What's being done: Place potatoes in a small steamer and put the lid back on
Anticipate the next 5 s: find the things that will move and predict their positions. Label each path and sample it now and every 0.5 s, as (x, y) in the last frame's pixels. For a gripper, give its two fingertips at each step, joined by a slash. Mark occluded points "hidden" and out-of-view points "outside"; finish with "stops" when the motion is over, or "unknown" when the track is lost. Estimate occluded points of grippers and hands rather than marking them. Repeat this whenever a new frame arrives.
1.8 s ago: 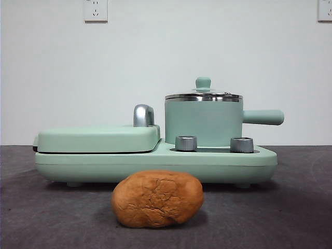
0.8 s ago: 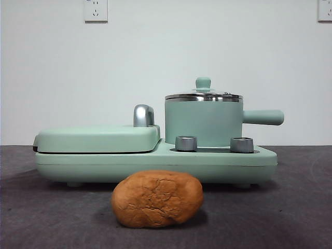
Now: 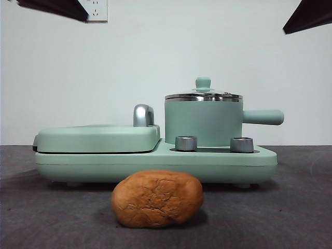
glass lid with green knob: (204, 91) (204, 91) (204, 91) (204, 91) (204, 91) (204, 91) (204, 90) (204, 90) (200, 75) (177, 37) (132, 12)
left gripper: (86, 21)/(88, 17) (102, 27)/(114, 21) (132, 21)/(148, 14) (174, 38)/(192, 30) (195, 67)/(213, 61) (199, 83)/(217, 79) (206, 86)/(215, 83) (210, 86)/(215, 85) (205, 69)/(211, 67) (179, 27)/(185, 26) (133, 3)/(141, 3)
right gripper: (284, 31)/(287, 34) (275, 39)/(292, 39) (275, 39)/(292, 39) (275, 37)/(291, 36) (274, 35)/(291, 34) (274, 35)/(290, 34) (274, 35)/(290, 34) (275, 37)/(292, 37) (275, 38)/(292, 38) (274, 39)/(291, 39) (254, 33)/(274, 36)

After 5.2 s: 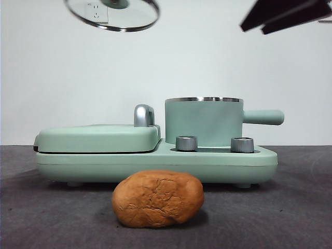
glass lid with green knob: (112, 7) (56, 25) (48, 15) (47, 16) (46, 17) stops
brown potato: (157, 199) (157, 199) (157, 199) (162, 198) (173, 196) (228, 24) (212, 36) (202, 81) (204, 106) hidden hidden
left gripper: (114, 0)/(122, 0) (58, 9)/(68, 7) (47, 0)/(57, 0) (46, 0)/(57, 0) (45, 1)/(56, 0) stops
right gripper: (242, 30)/(264, 33) (199, 71)/(217, 74) (172, 160)/(191, 153) (170, 188)/(193, 178) (191, 198)/(210, 185) (234, 12)/(266, 21) (213, 29)/(239, 35) (202, 77)/(222, 78) (202, 91)/(220, 92) (201, 62)/(224, 66) (227, 50)/(253, 56)

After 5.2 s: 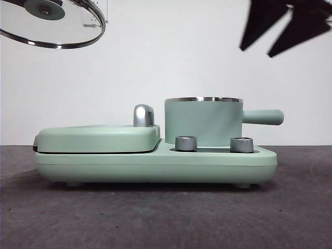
glass lid with green knob: (45, 19) (66, 23) (98, 31) (157, 58) (187, 67) (201, 77) (204, 83) (204, 88) (205, 91) stops
left gripper: (45, 3)/(55, 1) (68, 9)/(78, 7) (103, 21)/(112, 18) (162, 49)/(170, 46) (191, 59)/(197, 56) (206, 71)/(212, 68) (209, 77)/(214, 75) (210, 84)/(215, 82) (210, 87)/(215, 86) (208, 87)/(216, 86) (199, 85)/(217, 83)
right gripper: (242, 50)/(270, 57) (278, 52)/(305, 59) (306, 50)/(330, 58) (311, 58)/(331, 64) (316, 62)/(331, 69) (320, 66)/(331, 73) (321, 67)/(331, 74) (322, 67)/(331, 75) (323, 68)/(331, 76) (325, 71)/(331, 78) (325, 71)/(331, 78)

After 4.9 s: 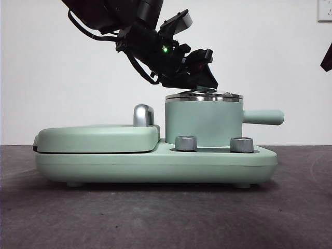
left gripper: (201, 89)/(218, 87) (190, 71)/(212, 65) (159, 42)/(180, 31) (109, 36)/(128, 23) (62, 48)/(84, 33) (47, 49)/(62, 38) (51, 46)/(55, 43) (35, 39)/(39, 36) outside outside outside

